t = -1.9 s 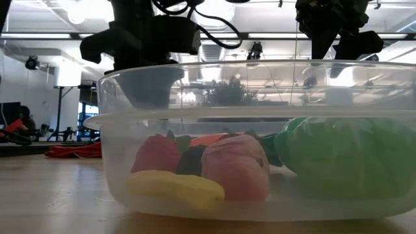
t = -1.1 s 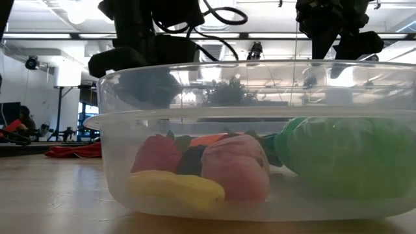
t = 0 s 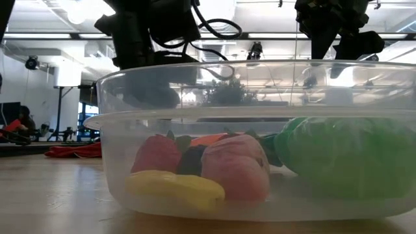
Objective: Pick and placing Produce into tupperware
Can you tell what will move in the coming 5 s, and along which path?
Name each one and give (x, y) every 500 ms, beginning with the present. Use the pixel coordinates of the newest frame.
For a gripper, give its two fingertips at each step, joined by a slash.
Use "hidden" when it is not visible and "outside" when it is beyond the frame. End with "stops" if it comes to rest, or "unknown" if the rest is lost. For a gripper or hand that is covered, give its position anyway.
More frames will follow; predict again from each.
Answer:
purple striped onion: hidden (176, 102) (187, 53) (239, 10) (264, 45) (255, 92) (251, 111) (252, 120) stops
wrinkled peach: (235, 170) (235, 170) (235, 170) (235, 170) (235, 170) (235, 170) (239, 171) (245, 173) stops
robot's left gripper: (167, 147)/(156, 152) (171, 139)/(162, 142) (198, 49)/(192, 28) (230, 36)/outside (257, 79)/(274, 29) (257, 106)/(278, 80) (243, 122)/(264, 102) (201, 37)/(196, 5) (137, 123)/(124, 125) (161, 130)/(148, 133) (163, 142)/(152, 144)
robot's right gripper: (316, 67)/(333, 78) (315, 67)/(333, 78) (316, 67)/(334, 78) (327, 66)/(342, 77) (346, 61)/(359, 74) (350, 60)/(362, 72) (350, 60)/(362, 73) (348, 61)/(362, 73) (344, 62)/(360, 73) (341, 63)/(359, 74) (341, 64)/(360, 74)

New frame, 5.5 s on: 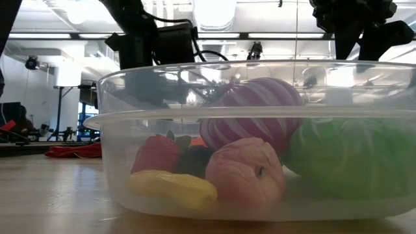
small pink fruit: hidden hidden hidden (183, 29) hidden hidden (176, 105) (145, 148) (138, 159) stops
robot's left gripper: (155, 154)/(143, 157) (159, 156)/(152, 158) (158, 154)/(156, 155) (180, 82)/(179, 79) outside (198, 31)/(193, 13) (180, 116)/(173, 108) (186, 96)/(171, 69) outside outside outside
robot's right gripper: (341, 64)/(360, 75) (342, 64)/(360, 75) (343, 64)/(361, 75) (344, 63)/(363, 74) (349, 61)/(366, 73) (351, 59)/(367, 72) (353, 60)/(368, 72) (353, 60)/(368, 72) (331, 4)/(335, 29) outside outside

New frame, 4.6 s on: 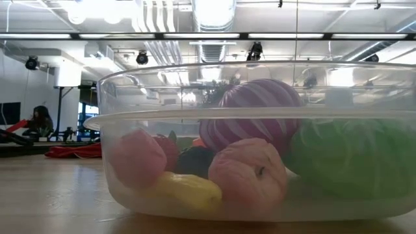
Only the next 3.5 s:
robot's left gripper: outside outside outside (97, 60)/(88, 39) (95, 87)/(91, 68) (94, 95)/(92, 80) (95, 98)/(92, 84) (94, 102)/(92, 89)
robot's right gripper: outside outside outside outside/(325, 14) (340, 33)/(327, 52) (344, 55)/(331, 72) (341, 73)/(329, 87) (340, 73)/(329, 86)

